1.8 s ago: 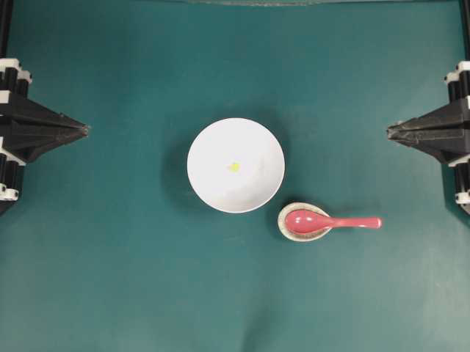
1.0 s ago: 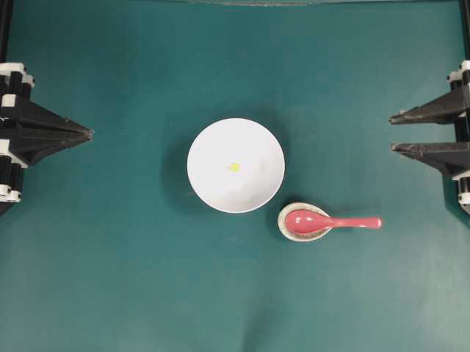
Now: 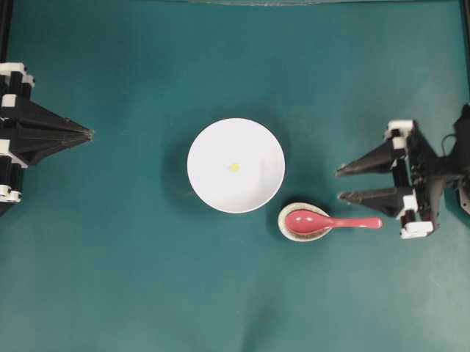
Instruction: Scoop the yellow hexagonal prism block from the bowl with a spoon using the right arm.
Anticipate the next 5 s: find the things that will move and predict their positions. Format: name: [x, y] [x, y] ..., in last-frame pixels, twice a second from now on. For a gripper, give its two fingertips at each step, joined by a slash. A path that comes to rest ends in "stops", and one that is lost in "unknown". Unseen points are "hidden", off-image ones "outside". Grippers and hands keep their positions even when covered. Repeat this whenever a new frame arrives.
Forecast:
robot's right gripper: [348, 208]/[341, 165] [337, 238]/[333, 197] [339, 238]/[337, 200] [342, 239]/[340, 202] [344, 241]/[342, 203] [344, 234]/[342, 210] [344, 237]/[342, 212] [344, 239]/[342, 214] [342, 239]/[341, 207] stops

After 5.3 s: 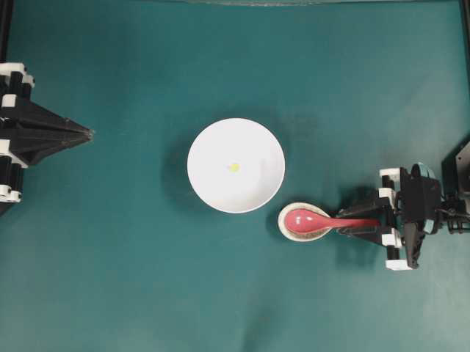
red spoon: [326, 222] [326, 222] [324, 222] [318, 212] [304, 182] [291, 170] [280, 163] [268, 156] [270, 156] [272, 158] [261, 162]
robot's right gripper: [344, 240]/[342, 207] [343, 239]/[341, 206] [342, 235]/[340, 210] [336, 229]/[335, 203] [322, 196]/[324, 168] [301, 166]/[304, 139] [295, 160]/[297, 134] [280, 161]/[281, 136] [281, 159]/[283, 134] [279, 163]/[282, 139] [270, 167]/[272, 143]

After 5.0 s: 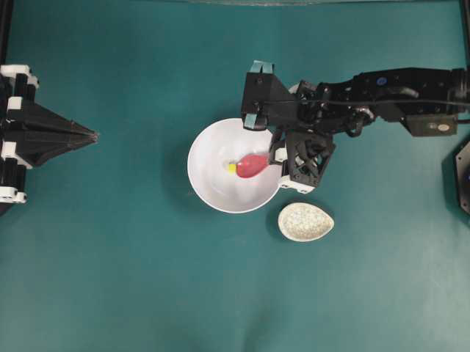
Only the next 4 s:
red spoon: [261, 162] [248, 164] [237, 164] [233, 162] [234, 158] [242, 143] [255, 138] [266, 140] [266, 143]
yellow hexagonal prism block: [232, 168] [217, 169] [209, 168] [208, 167] [207, 161] [211, 144] [224, 138] [237, 141] [236, 144]
robot's right gripper: [269, 167]/[272, 143] [256, 171]/[258, 147] [245, 171]/[247, 146] [242, 169]/[244, 145] [242, 166]/[245, 141] [252, 151]/[256, 126] [274, 152]/[278, 123] [286, 156]/[288, 126] [285, 159]/[287, 129]

